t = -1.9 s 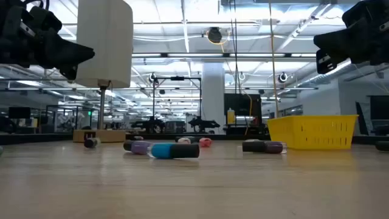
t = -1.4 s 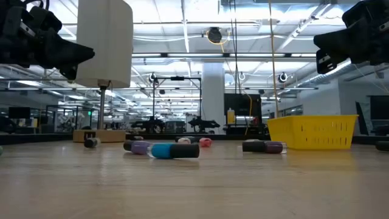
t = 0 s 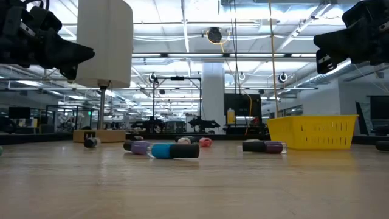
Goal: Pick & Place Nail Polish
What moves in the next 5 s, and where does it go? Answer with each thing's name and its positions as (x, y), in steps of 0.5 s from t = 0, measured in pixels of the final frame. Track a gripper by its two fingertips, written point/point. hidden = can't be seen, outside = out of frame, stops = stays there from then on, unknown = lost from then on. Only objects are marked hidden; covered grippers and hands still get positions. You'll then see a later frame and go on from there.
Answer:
robot's right gripper: (319, 47)/(319, 47) (319, 47)/(319, 47) (319, 47)/(319, 47) (319, 47)/(319, 47) (319, 47)/(319, 47) (319, 47)/(319, 47) (319, 47)/(319, 47) (319, 47)/(319, 47) (319, 47)/(319, 47) (319, 28)/(319, 28) (320, 18)/(320, 18)

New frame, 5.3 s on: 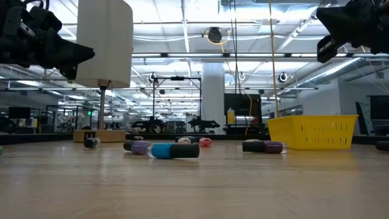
robot's right gripper: (319, 22)/(319, 23) (318, 30)/(318, 30) (318, 39)/(318, 39) (320, 43)/(320, 43) (347, 22)/(347, 22) (342, 32)/(342, 32) (337, 18)/(337, 18) outside/(308, 0) (375, 79)/(375, 92) outside outside

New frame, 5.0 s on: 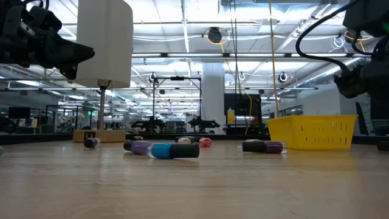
robot's right gripper: outside outside outside outside outside (358, 62)/(355, 69) outside outside/(319, 14) outside outside outside

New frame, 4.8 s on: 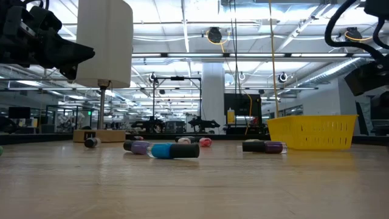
pale nail polish bottle with black cap: hidden hidden hidden (369, 93) (336, 83) (306, 80) (295, 94) (295, 106) (294, 111) (304, 133) (315, 142)
robot's right gripper: outside outside outside (383, 77)/(376, 85) (350, 69)/(345, 77) (309, 70)/(307, 77) (304, 95)/(306, 98) (305, 104)/(307, 106) (304, 103)/(306, 106) (285, 83)/(286, 90) (289, 23)/(282, 32)

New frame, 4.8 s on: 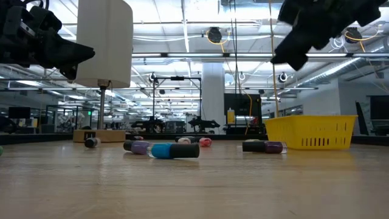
green nail polish bottle: (1, 150) (1, 150) (1, 150) (1, 150) (1, 150) (1, 150) (1, 150) (1, 150) hidden (11, 150) (15, 149)
robot's left gripper: (95, 53)/(94, 52) (95, 53)/(94, 52) (95, 40)/(94, 38) (95, 35)/(94, 33) (90, 74)/(89, 73) (80, 58)/(51, 41) outside (11, 140)/outside (9, 169)/outside (34, 167)/outside (30, 168)/(7, 173)
robot's right gripper: (279, 42)/(275, 52) outside/(296, 0) outside outside/(312, 0) (304, 8)/(303, 9) (303, 9)/(303, 10) (303, 10)/(303, 11) stops

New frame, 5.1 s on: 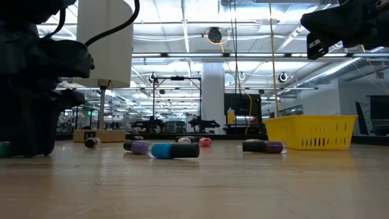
green nail polish bottle: (15, 149) (17, 148) (61, 89) (145, 33) (193, 24) (231, 26) (248, 30) (248, 30) (248, 29) (249, 29) (251, 35)
robot's left gripper: (26, 169)/(11, 172) (25, 163)/(20, 164) (91, 88)/(89, 87) (170, 14)/(169, 12) (203, 3)/(203, 1) (248, 1)/outside (255, 14)/(255, 13) (255, 14)/(255, 12) (255, 14)/(256, 12) (255, 15)/(256, 11) (246, 17)/(256, 4)
robot's right gripper: (303, 13)/(303, 14) (303, 13)/(303, 13) (303, 13)/(303, 13) (297, 17)/(297, 18) (283, 41)/(283, 42) (270, 45)/(269, 55) (258, 33)/(256, 45) (245, 27)/(245, 39) (244, 30)/(244, 36) (244, 31)/(244, 35) (245, 37)/(245, 41)

